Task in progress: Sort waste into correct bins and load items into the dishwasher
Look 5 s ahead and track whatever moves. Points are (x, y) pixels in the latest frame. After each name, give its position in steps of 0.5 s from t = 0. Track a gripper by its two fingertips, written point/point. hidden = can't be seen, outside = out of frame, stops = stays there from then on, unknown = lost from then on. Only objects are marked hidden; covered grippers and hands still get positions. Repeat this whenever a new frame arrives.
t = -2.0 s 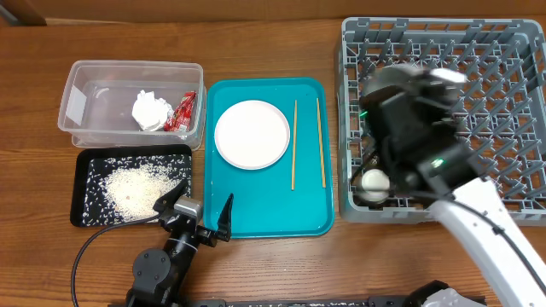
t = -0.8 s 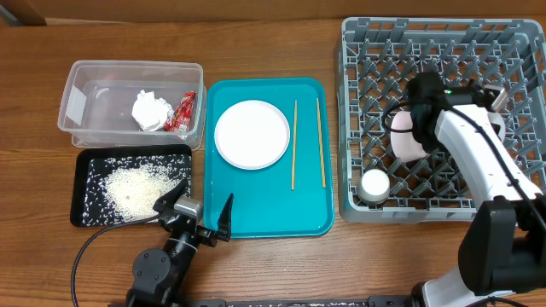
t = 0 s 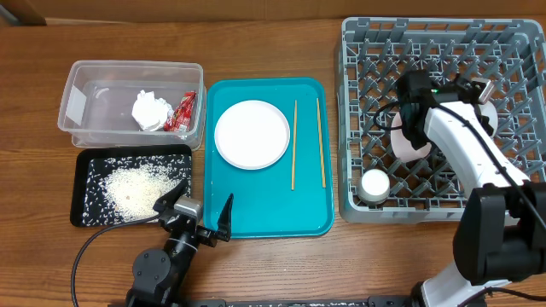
grey bowl: (478, 120) hidden hidden (438, 157) stops
pale pink plate: (252, 135) (252, 135) (252, 135) (252, 135) (252, 135) (246, 152) (277, 115) (410, 50) (436, 48) (418, 64) (415, 67)
robot's right gripper: (492, 134)/(492, 134) (471, 150)/(484, 154) (430, 130)/(451, 138) (313, 128)/(332, 130) (276, 152)/(294, 152) (276, 163)/(276, 163) (331, 116)/(331, 116) (477, 64)/(477, 64) (456, 66)/(458, 66) (347, 85)/(374, 81) (283, 159)/(300, 156)

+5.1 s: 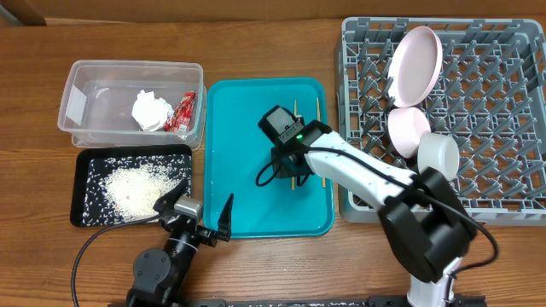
wooden chopstick: (294, 145) (294, 145) (296, 136) (364, 71) hidden hidden (354, 119) stops
wooden chopstick: (321, 142) (321, 142) (321, 142) (321, 142) (321, 142) (321, 142) (321, 142) (321, 142) (321, 142) (321, 142) (307, 143)
robot's right gripper: (287, 166)/(299, 164) (293, 175)/(300, 174) (302, 160)/(303, 160) (364, 115)/(365, 115) (312, 141)/(327, 138) (304, 153)/(318, 149) (311, 154)/(321, 151) (310, 154)/(323, 151) (306, 166)/(314, 164) (313, 156)/(325, 153) (298, 167)/(309, 165)

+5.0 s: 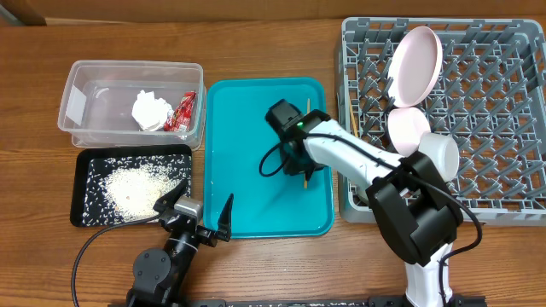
wooden chopstick: (307, 143) (311, 105) (316, 77) (328, 89) (340, 100) (349, 109) stops
robot's right gripper: (298, 167)/(309, 165) (295, 174)/(295, 174) (346, 111)/(346, 111) (357, 126)/(374, 125) (318, 135)/(369, 125) (363, 183)/(418, 162) (431, 151)/(486, 154) (391, 180)/(432, 176) (384, 176)/(423, 170) stops

